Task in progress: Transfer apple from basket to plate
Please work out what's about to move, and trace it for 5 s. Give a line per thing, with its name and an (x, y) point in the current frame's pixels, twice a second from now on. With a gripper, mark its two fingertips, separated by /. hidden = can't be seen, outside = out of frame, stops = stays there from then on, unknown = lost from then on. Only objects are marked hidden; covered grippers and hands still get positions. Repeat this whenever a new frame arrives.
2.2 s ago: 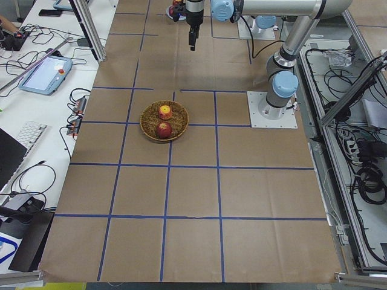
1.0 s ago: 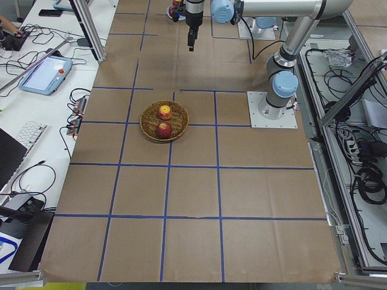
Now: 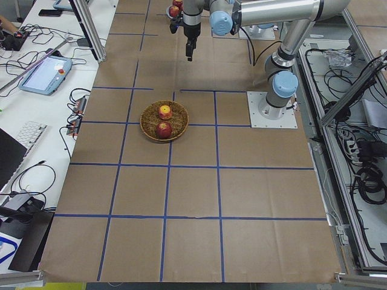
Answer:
red-yellow apple: (165, 112) (165, 112) (165, 112) (165, 112) (165, 112) (164, 111) (163, 108) (166, 95) (171, 76) (176, 58) (175, 56)
robot's left gripper: (191, 61)/(194, 49) (176, 82)/(183, 71) (165, 106)/(173, 95) (161, 115)/(169, 104) (162, 118)/(170, 107) (162, 119)/(169, 109) (161, 115)/(166, 108) (161, 90)/(165, 83) (170, 68)/(172, 62) (175, 61)/(177, 56) (174, 60)/(175, 54)

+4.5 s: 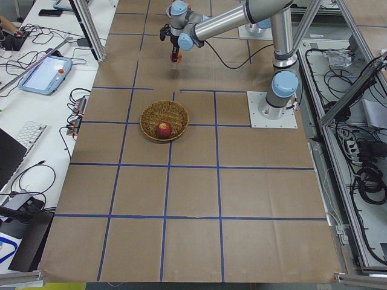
robot's left gripper: (175, 61)/(177, 56) (174, 60)/(175, 54) (173, 60)/(175, 54) (173, 60)/(175, 55) (173, 60)/(176, 52) (175, 52)/(178, 42) (179, 49)/(182, 39) (195, 49)/(198, 38) (197, 49)/(200, 38) stops
robot's right gripper: outside outside outside outside outside outside outside outside (178, 11)/(181, 3) (171, 38)/(174, 29) (169, 55)/(172, 46)

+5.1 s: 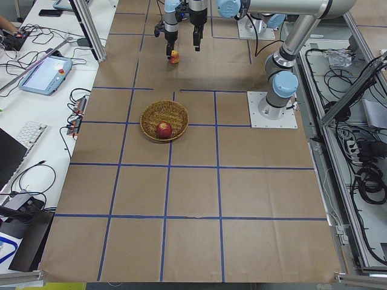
red-yellow apple: (174, 57) (173, 56) (172, 54) (172, 30) (171, 6) hidden hidden hidden hidden hidden hidden
robot's right gripper: (170, 57)/(172, 48) (173, 63)/(176, 55) (173, 61)/(175, 55) (169, 42)/(171, 37) (171, 12)/(173, 7) outside (178, 1)/outside (179, 4)/outside (176, 2)/outside outside outside

